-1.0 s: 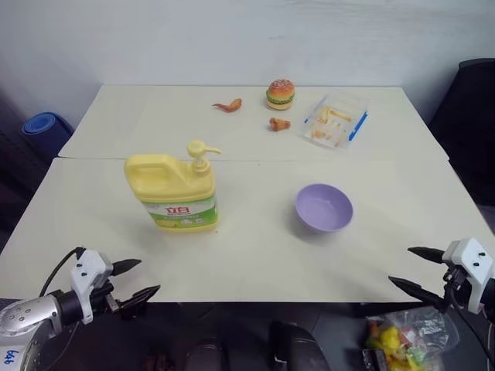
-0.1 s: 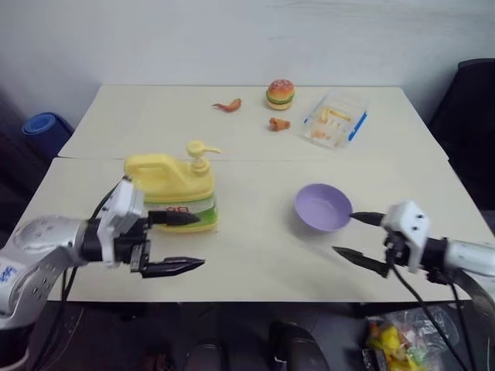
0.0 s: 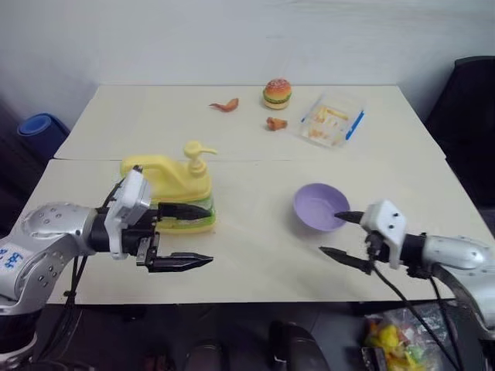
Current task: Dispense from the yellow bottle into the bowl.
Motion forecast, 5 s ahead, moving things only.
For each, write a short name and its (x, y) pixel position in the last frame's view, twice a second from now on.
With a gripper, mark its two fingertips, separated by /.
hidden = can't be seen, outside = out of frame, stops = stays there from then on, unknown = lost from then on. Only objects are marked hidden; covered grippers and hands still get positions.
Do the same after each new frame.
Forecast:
purple bowl: (323, 208) (323, 208) (323, 208) (324, 202) (295, 175) (246, 152) (235, 158) (230, 155) (231, 152) (234, 154) (236, 158)
left gripper: (212, 214)/(214, 258) (220, 209)/(222, 252) (229, 204)/(230, 247) (228, 189)/(230, 233) (202, 141)/(204, 175) (177, 108)/(179, 119) (191, 129)/(191, 133) (190, 137)/(190, 141) (192, 139)/(192, 143) stops
right gripper: (333, 215)/(319, 247) (322, 216)/(311, 238) (311, 217)/(304, 229) (308, 213)/(302, 220) (286, 190)/(279, 199) (246, 170)/(240, 183) (238, 175)/(233, 189) (234, 173)/(230, 188) (236, 171)/(231, 186) (239, 173)/(236, 188) (241, 178)/(237, 192)

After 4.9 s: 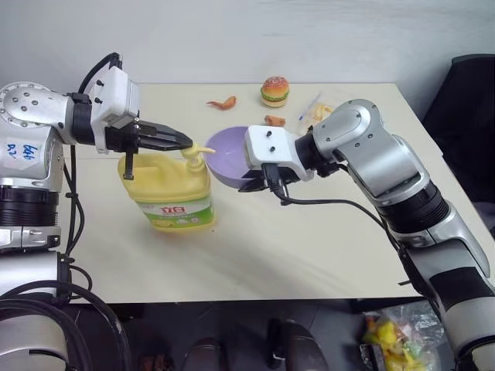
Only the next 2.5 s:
purple bowl: (237, 158) (233, 160) (245, 165) (299, 193) (318, 202) (320, 202)
left gripper: (193, 141)/(193, 145) (189, 147)/(189, 151) (188, 144)/(187, 154) (162, 151)/(154, 200) (162, 165)/(157, 222) (127, 172)/(129, 221)
right gripper: (241, 178)/(237, 191) (239, 180)/(235, 195) (249, 184)/(244, 198) (293, 210)/(287, 220) (304, 212)/(299, 222) (357, 184)/(344, 211)

